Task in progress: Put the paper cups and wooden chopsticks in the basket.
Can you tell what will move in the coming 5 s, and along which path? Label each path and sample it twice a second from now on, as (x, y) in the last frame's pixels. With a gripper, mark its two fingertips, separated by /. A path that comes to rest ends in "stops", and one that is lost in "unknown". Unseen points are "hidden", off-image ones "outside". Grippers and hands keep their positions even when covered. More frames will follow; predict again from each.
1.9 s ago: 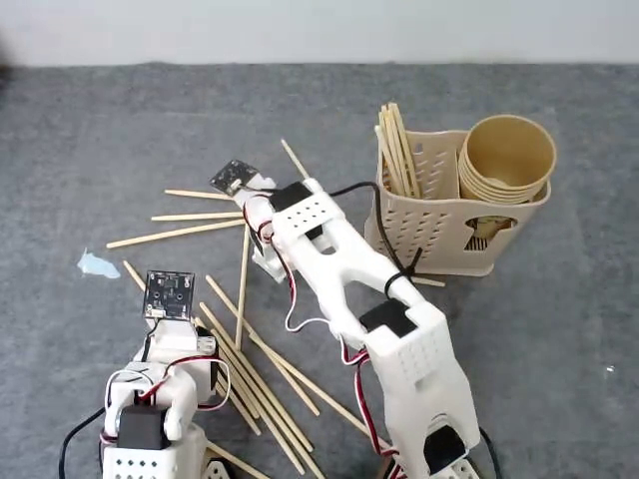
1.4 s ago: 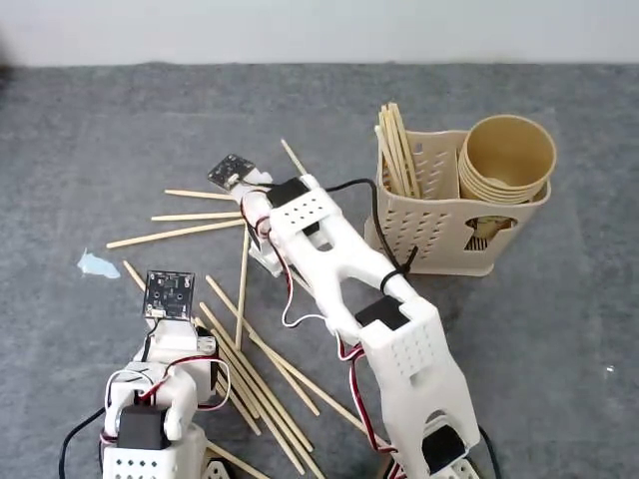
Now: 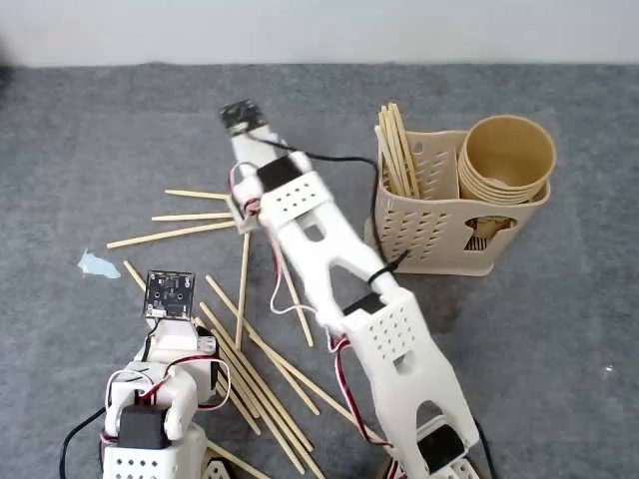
wooden chopstick: (289, 277) (287, 281) (286, 285) (287, 286) (289, 285) (286, 287) (284, 287) (286, 254) (324, 203) (369, 151) (404, 104)
wooden chopstick: (244, 276) (259, 279) (274, 282) (282, 283) (285, 283) (282, 285) (281, 285) (283, 253) (321, 203) (366, 151) (401, 104)
wooden chopstick: (190, 231) (190, 236) (191, 240) stops
right gripper: (251, 221)/(290, 203) (254, 234)/(281, 221) (258, 247)/(273, 239) (257, 253)/(272, 243) (252, 255)/(277, 238) (259, 267)/(276, 254) (267, 274)/(277, 267) (273, 244)/(282, 238) (303, 184)/(316, 176) (347, 125)/(363, 118) (389, 76)/(406, 73)

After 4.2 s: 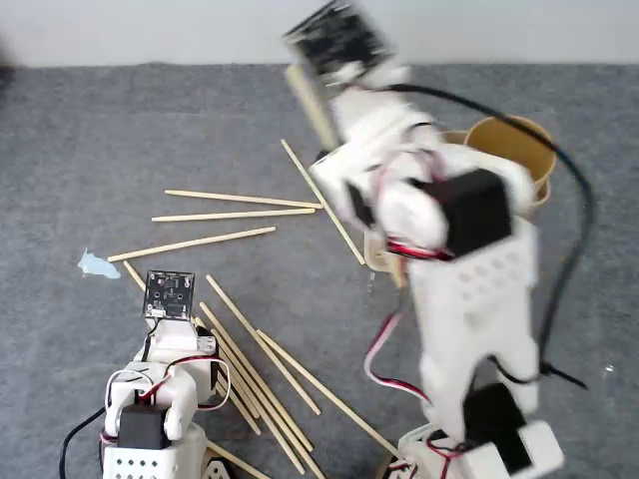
wooden chopstick: (348, 180) (383, 132) (418, 85) (418, 161) (418, 168) stops
wooden chopstick: (345, 180) (380, 132) (415, 85) (412, 161) (412, 168) stops
wooden chopstick: (244, 199) (244, 199) (244, 199) (244, 199) (244, 199) (244, 199) (244, 199) (244, 203) (247, 226) (255, 239) (277, 269)
wooden chopstick: (233, 215) (233, 215) (233, 215) (233, 215) (233, 215) (233, 215) (233, 215) (235, 218) (246, 233) (256, 244) (279, 274)
wooden chopstick: (192, 243) (192, 243) (192, 243) (192, 243) (192, 243) (192, 243) (193, 242) (195, 243) (195, 255) (193, 264) (193, 264)
right gripper: (323, 155)/(337, 146) (364, 106)/(380, 100) (405, 57)/(423, 55) (386, 92)/(430, 82) (305, 148)/(349, 130) (289, 206)/(328, 184) (282, 234)/(315, 208) (280, 243)/(307, 217) (280, 258)/(296, 245) (288, 274)/(299, 263) (316, 309)/(326, 300)

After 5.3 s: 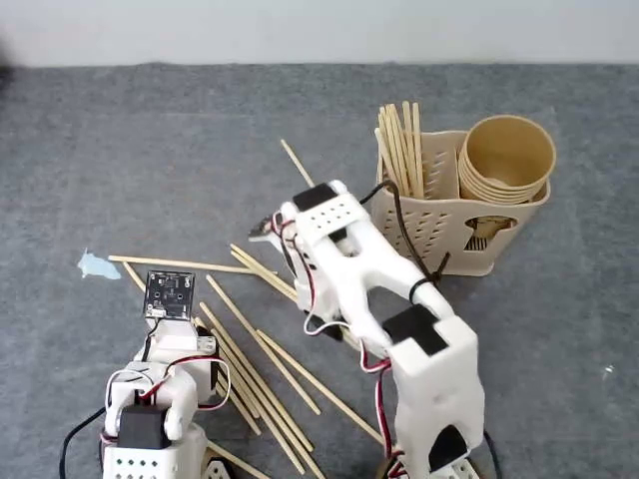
wooden chopstick: (295, 293) (299, 293) (304, 293) (309, 292) (317, 292) (330, 248) (390, 115) (426, 85) (427, 162) (424, 165) (422, 166)
wooden chopstick: (297, 299) (301, 298) (305, 297) (310, 297) (317, 297) (329, 252) (387, 118) (423, 88) (418, 165) (415, 168) (414, 170)
right gripper: (336, 337)/(345, 328) (318, 319)/(331, 308) (300, 301)/(316, 287) (290, 288)/(307, 274) (294, 283)/(305, 273) (306, 230)/(318, 223) (368, 84)/(388, 80) (411, 66)/(429, 64) (410, 66)/(458, 62) (325, 150)/(370, 136) (293, 193)/(333, 176)

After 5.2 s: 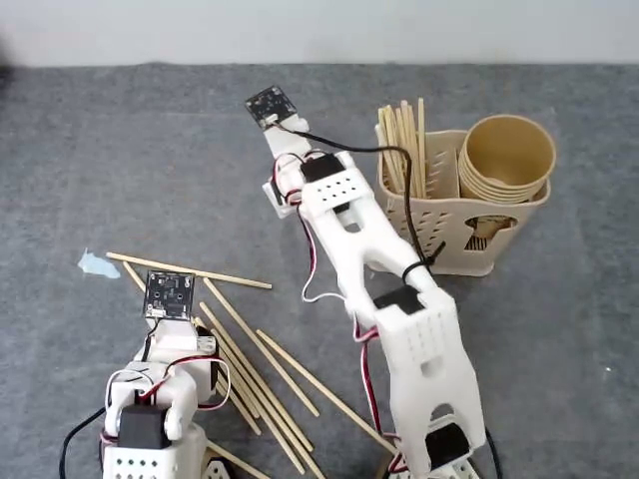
wooden chopstick: (190, 270) (190, 270) (190, 270) (190, 270) (190, 270) (190, 270) (212, 256) (249, 242) (273, 273) (277, 283) (277, 285)
wooden chopstick: (323, 202) (323, 202) (307, 234) (297, 257) (299, 269) (299, 269) (299, 269) (299, 269) (303, 283) (304, 285) (302, 289)
right gripper: (295, 200)/(332, 184) (310, 205)/(332, 195) (302, 231)/(310, 226) (298, 264)/(307, 257) (263, 293)/(285, 273) (246, 302)/(268, 281) (257, 302)/(266, 294) (294, 296)/(303, 288) (321, 328)/(330, 319) (300, 314)/(322, 293) (286, 302)/(311, 280)

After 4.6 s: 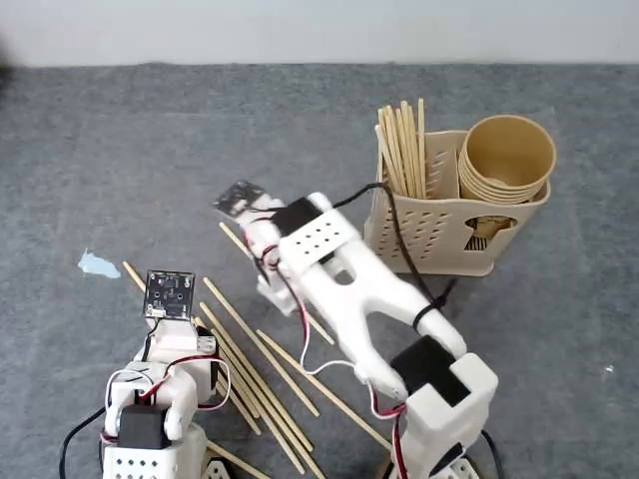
wooden chopstick: (277, 283) (277, 285) (278, 286) (287, 294) (293, 285) (312, 240) (366, 141) (400, 106) (409, 130) (413, 166) (413, 166)
wooden chopstick: (304, 285) (301, 290) (299, 294) (298, 302) (300, 291) (320, 249) (371, 150) (403, 113) (412, 135) (418, 168) (418, 168)
left gripper: (199, 329)/(187, 329) (199, 329)/(187, 329) (199, 329)/(187, 329) (199, 329)/(187, 329) (199, 329)/(187, 329) (199, 329)/(187, 329) (199, 329)/(187, 329) (199, 329)/(187, 329) (199, 329)/(187, 329) (199, 329)/(187, 329) (170, 334)/(158, 336)
right gripper: (294, 309)/(318, 285) (284, 300)/(309, 278) (274, 290)/(300, 271) (281, 295)/(294, 285) (287, 284)/(296, 277) (307, 241)/(317, 233) (357, 139)/(375, 133) (392, 85)/(416, 81) (406, 80)/(436, 76) (397, 121)/(459, 103) (370, 244)/(427, 217)

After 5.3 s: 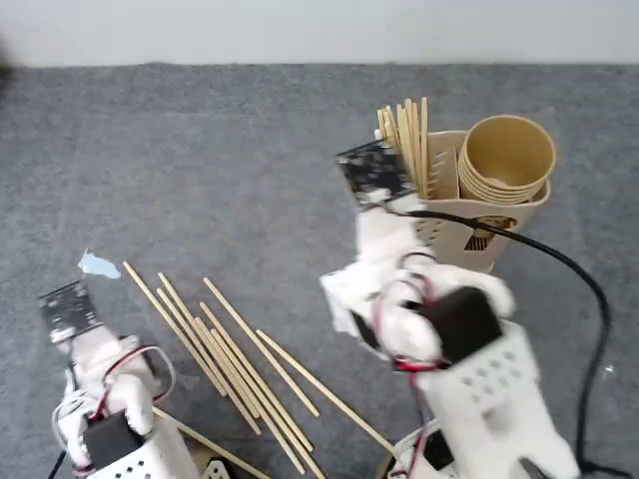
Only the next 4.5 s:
wooden chopstick: (262, 346) (262, 346) (262, 346) (262, 346) (268, 340) (278, 275) (332, 108) (425, 53) (449, 88) (417, 168)
wooden chopstick: (327, 392) (327, 392) (327, 392) (327, 392) (326, 386) (336, 343) (350, 201) (422, 129) (444, 143) (421, 175)
left gripper: (126, 341)/(116, 346) (97, 363)/(88, 370) stops
right gripper: (334, 294)/(384, 264) (268, 351)/(300, 319) (268, 366)/(294, 339) (275, 365)/(285, 355) (279, 354)/(287, 346) (269, 275)/(289, 263) (322, 146)/(346, 137) (413, 65)/(436, 63) (437, 85)/(462, 83) (406, 160)/(440, 151)

